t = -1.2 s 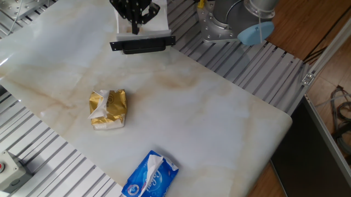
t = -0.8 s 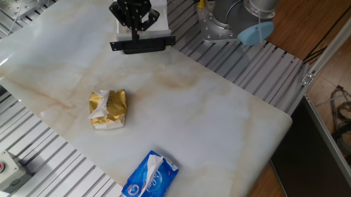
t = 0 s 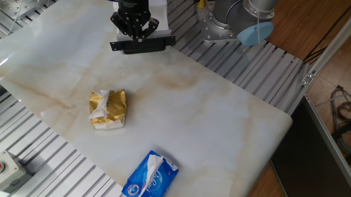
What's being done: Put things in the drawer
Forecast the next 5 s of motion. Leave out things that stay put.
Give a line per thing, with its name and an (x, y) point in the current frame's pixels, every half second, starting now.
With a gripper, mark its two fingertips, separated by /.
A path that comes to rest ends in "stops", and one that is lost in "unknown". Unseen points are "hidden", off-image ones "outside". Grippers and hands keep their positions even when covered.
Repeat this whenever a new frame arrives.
white drawer with black handle: (143, 33) (143, 33) (142, 32) (142, 30) (141, 28) (141, 25) (140, 22) (140, 19) (140, 16) (141, 14) (141, 13)
gripper: (138, 47)/(138, 47) (141, 45)/(140, 45) (141, 42)/(141, 42) (140, 38)/(139, 38) (139, 34)/(139, 34) (139, 29)/(139, 29) (139, 27)/(138, 27) (139, 23)/(138, 23) (139, 21)/(139, 20) (141, 19)/(140, 19) (142, 16)/(141, 16)

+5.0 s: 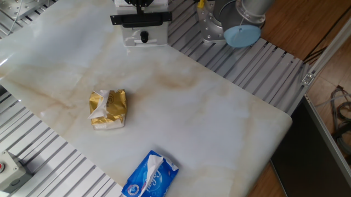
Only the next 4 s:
gripper: (142, 16)/(141, 16) (142, 14)/(142, 14) (144, 12)/(144, 12) (145, 10)/(145, 10) (145, 8)/(145, 8) (145, 10)/(145, 10) (146, 13)/(146, 13) (149, 21)/(149, 21) (148, 19)/(148, 19)

